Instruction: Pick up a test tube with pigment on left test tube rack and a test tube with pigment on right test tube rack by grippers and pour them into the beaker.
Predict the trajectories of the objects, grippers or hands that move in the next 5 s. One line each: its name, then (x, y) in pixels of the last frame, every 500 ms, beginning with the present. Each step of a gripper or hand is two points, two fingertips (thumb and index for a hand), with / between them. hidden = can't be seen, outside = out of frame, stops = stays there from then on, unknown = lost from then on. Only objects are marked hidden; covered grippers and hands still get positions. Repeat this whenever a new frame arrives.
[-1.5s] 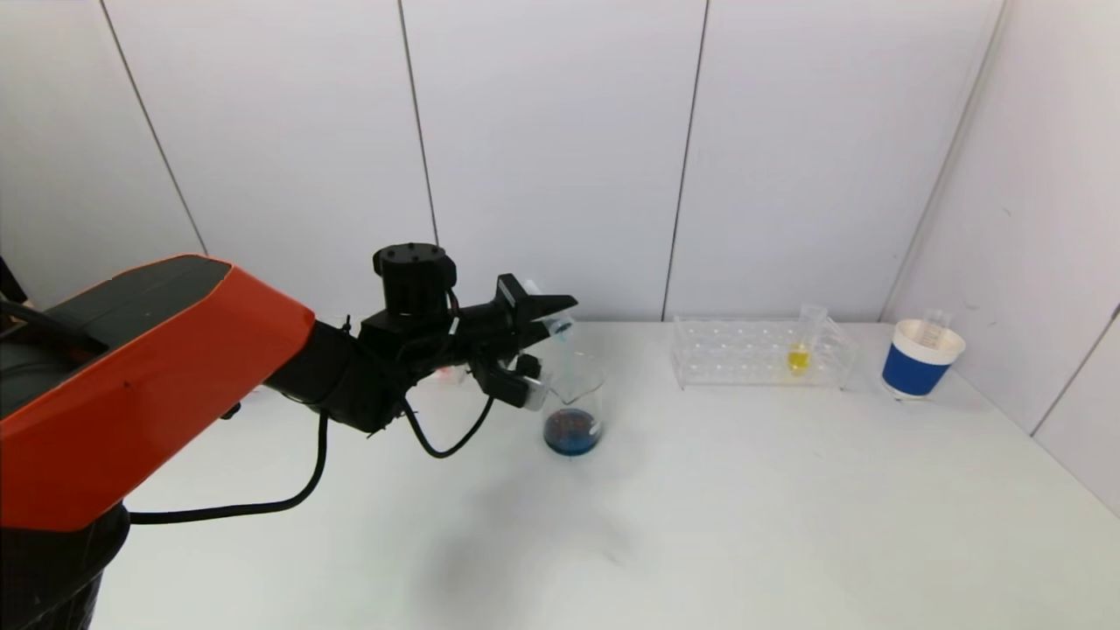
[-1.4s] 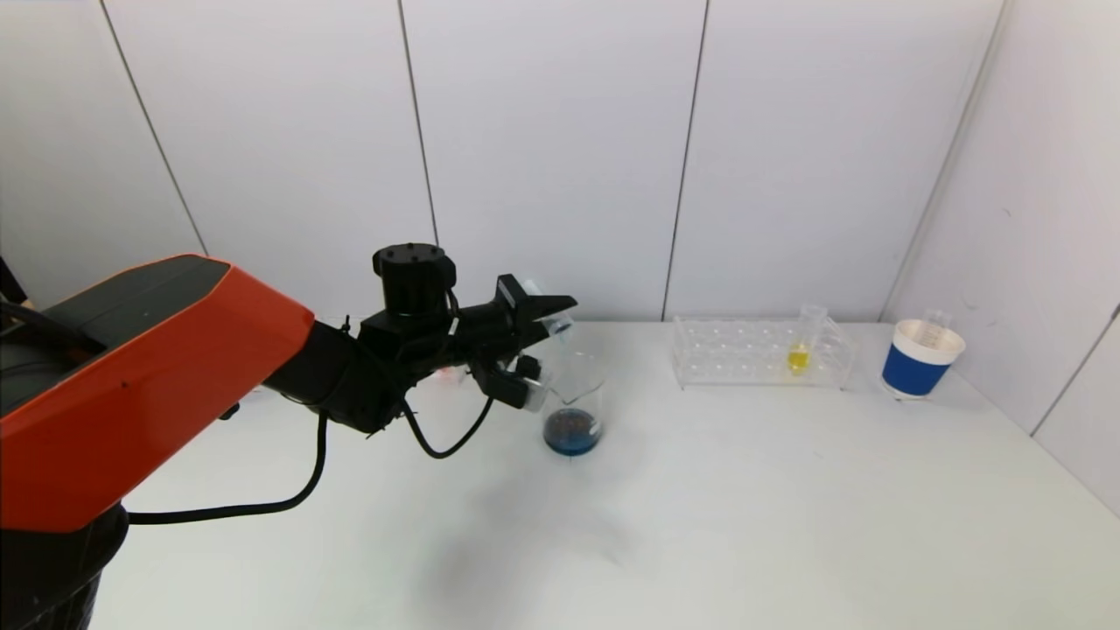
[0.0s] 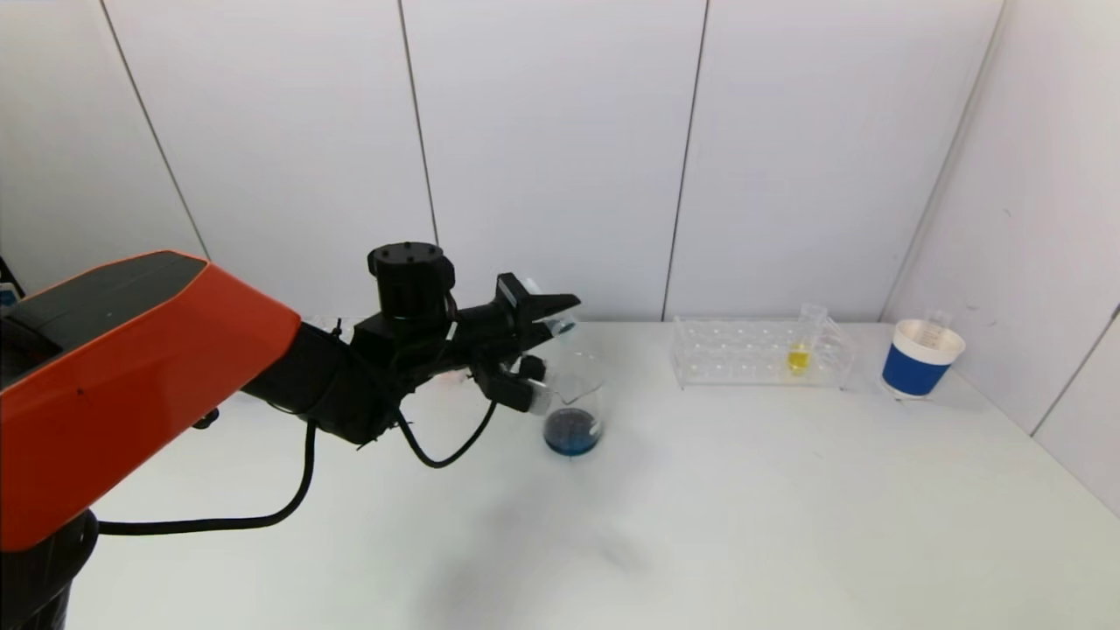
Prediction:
clear test tube for blue pigment: (549, 308) (551, 286) (544, 261) (529, 243) (510, 237) (485, 234) (437, 230) (373, 224) (307, 220) (250, 228) (217, 238)
robot's left gripper: (576, 294)/(573, 310) (573, 258)/(575, 277) (557, 234)/(565, 253) (534, 212)/(546, 229) (517, 207)/(532, 220) (498, 205)/(515, 215) (438, 200)/(455, 208) (372, 187)/(390, 193) (300, 180)/(319, 183) (240, 193)/(259, 195) (198, 201)/(218, 202)

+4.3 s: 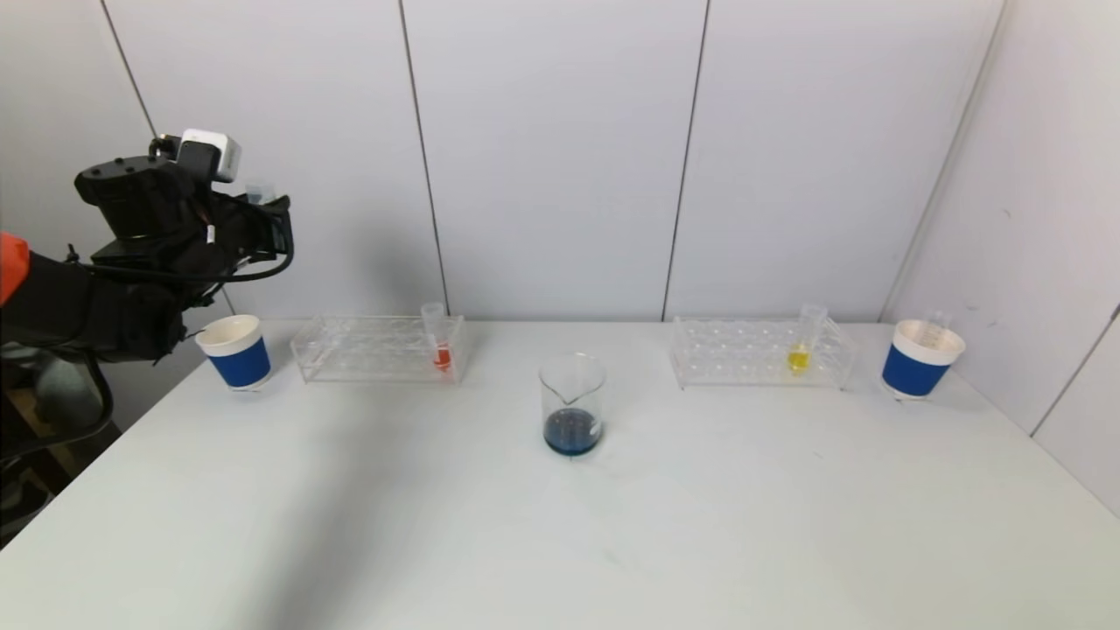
clear test tube for blue pigment: (266, 224) (221, 235) (208, 245) (209, 270) (214, 285) (225, 298) (229, 311) (229, 321) (229, 330) (228, 336) (227, 342)
robot's left gripper: (257, 188)/(277, 191) (208, 199)/(228, 201) (196, 211)/(216, 211) (181, 243)/(200, 242) (191, 253)/(210, 251) (206, 267)/(224, 265) (210, 279)/(227, 277) (208, 290)/(226, 287) (205, 290)/(223, 288) (203, 290)/(221, 287) (196, 293)/(222, 289)

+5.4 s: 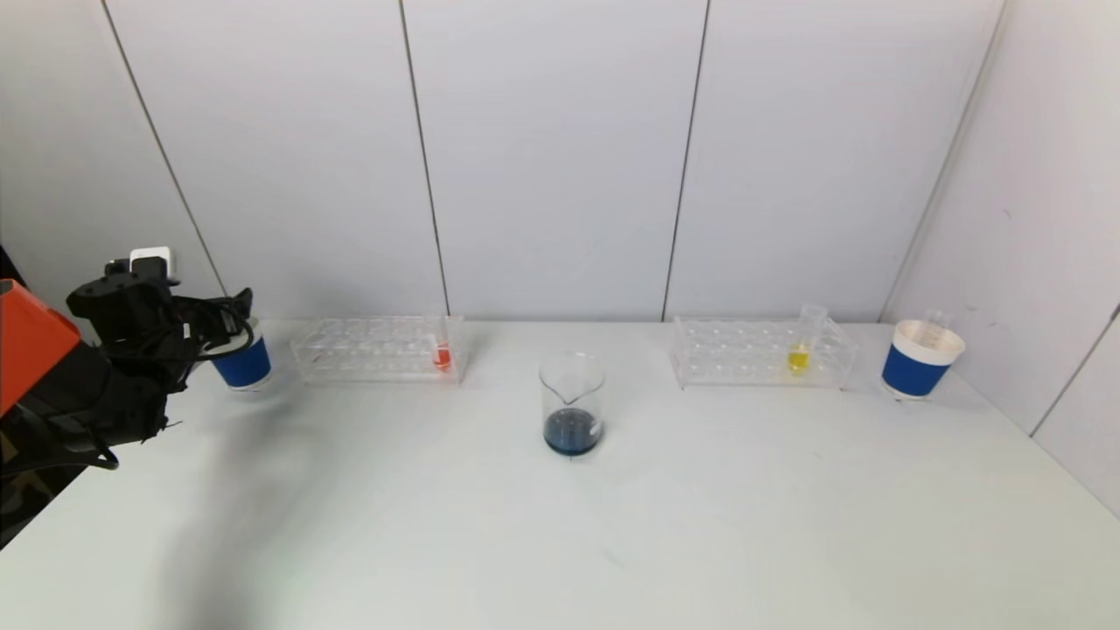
human hand: outside outside outside outside (73, 317)/(103, 334) (78, 320)/(105, 334) (67, 322)/(79, 341) (53, 323)/(47, 347) (42, 307)/(24, 327) outside outside
robot's left gripper: (176, 296)/(240, 286) (172, 296)/(245, 285) (155, 272)/(232, 261) (135, 199)/(223, 191) (154, 139)/(255, 136) (64, 172)/(194, 181) outside/(36, 296) outside outside outside outside

